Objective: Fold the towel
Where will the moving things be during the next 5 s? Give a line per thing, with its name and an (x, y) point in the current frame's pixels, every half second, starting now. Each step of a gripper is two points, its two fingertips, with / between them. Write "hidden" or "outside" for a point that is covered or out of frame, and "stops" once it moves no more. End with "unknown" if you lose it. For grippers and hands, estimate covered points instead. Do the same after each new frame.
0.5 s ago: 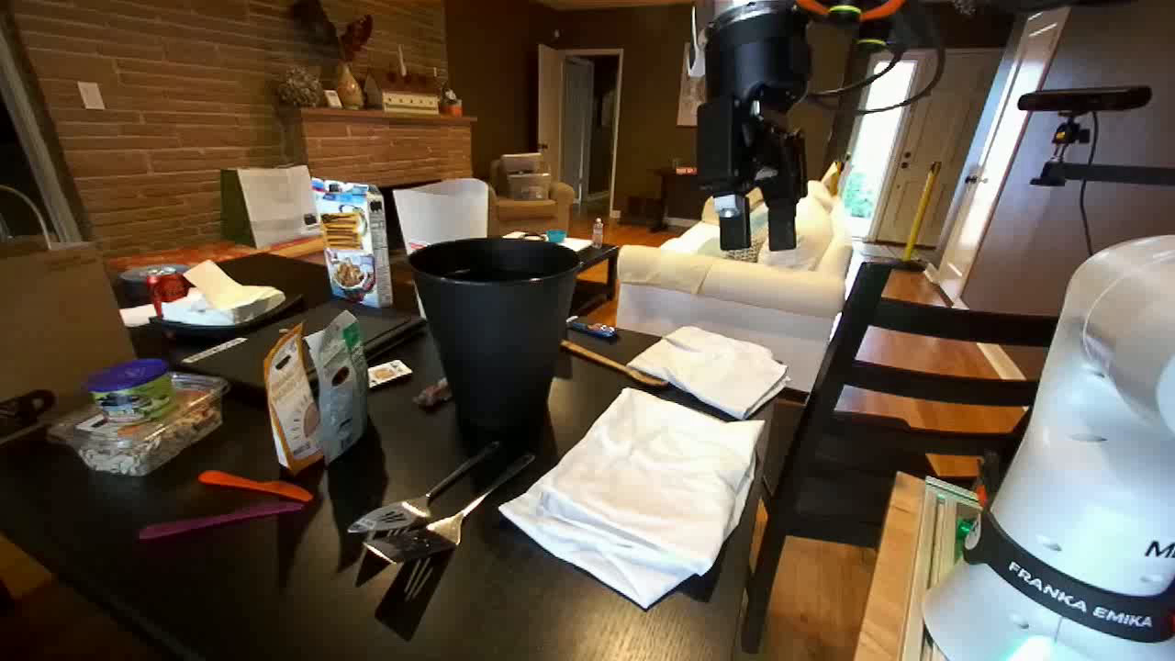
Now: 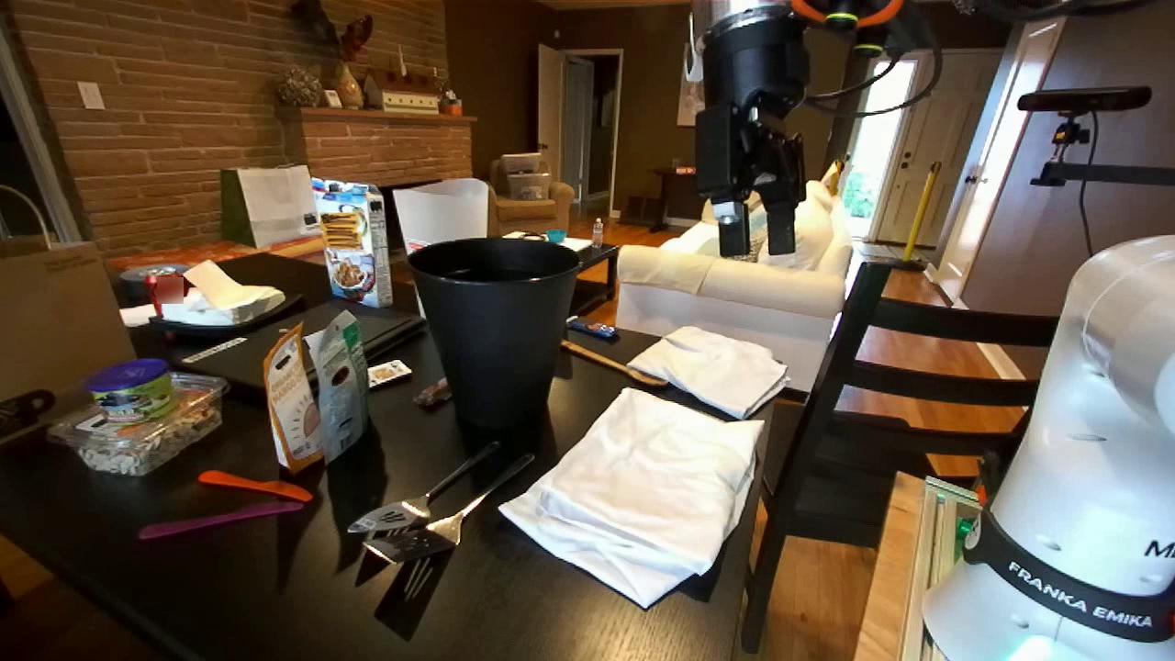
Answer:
gripper: (780, 253)/(736, 256) (734, 320)/(697, 351) (683, 384)/(652, 428) (679, 416)/(650, 465) (666, 420)/(636, 468) (641, 450)/(616, 503) (633, 483)/(603, 538) (612, 501)/(580, 556) (598, 523)/(571, 570) (588, 537)/(578, 554) (574, 536)/(572, 538)

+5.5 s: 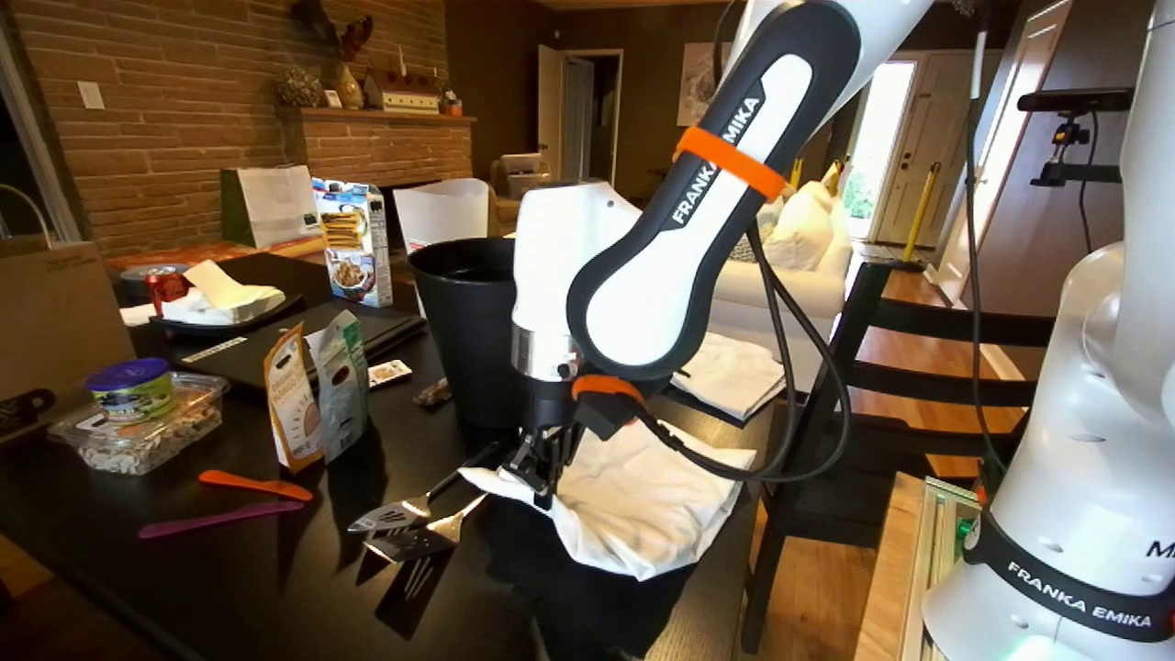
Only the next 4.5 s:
white towel: (632, 488) (635, 473) (635, 472) (635, 463) (644, 452) (653, 442) (665, 441) (661, 451) stops
gripper: (546, 504)/(544, 505) (562, 448)/(561, 450) (563, 449)/(562, 451) (585, 419)/(584, 420) (633, 396)/(631, 397) (666, 385)/(664, 386) (687, 387)/(685, 388) (704, 385)/(690, 394) (706, 366)/(671, 389) (679, 315)/(635, 338)

